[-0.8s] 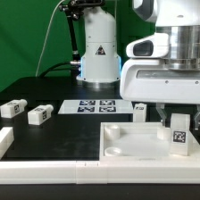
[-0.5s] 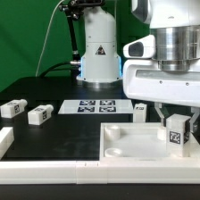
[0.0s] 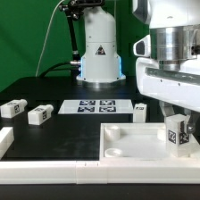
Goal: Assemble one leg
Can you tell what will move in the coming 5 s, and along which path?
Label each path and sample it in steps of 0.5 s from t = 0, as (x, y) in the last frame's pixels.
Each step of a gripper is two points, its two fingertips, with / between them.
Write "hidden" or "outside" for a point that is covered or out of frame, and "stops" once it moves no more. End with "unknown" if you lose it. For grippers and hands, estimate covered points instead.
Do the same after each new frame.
gripper: (174, 126)/(185, 130) (171, 124)/(190, 133) (164, 125)/(198, 132) (163, 127)/outside (158, 129)/(194, 127) (167, 129)/(185, 129) (169, 128)/(185, 130) (173, 127)/(184, 131) (166, 124)/(197, 131) (163, 126)/outside (158, 130)/(196, 127)

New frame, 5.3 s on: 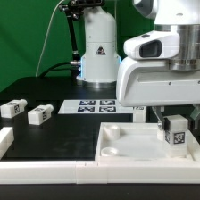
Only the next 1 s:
white table leg with markers: (176, 137) (176, 137) (167, 137)
white square tabletop: (144, 145) (144, 145) (138, 143)
gripper: (167, 129)/(188, 128) (169, 129)/(187, 130) (157, 126)/(174, 131)

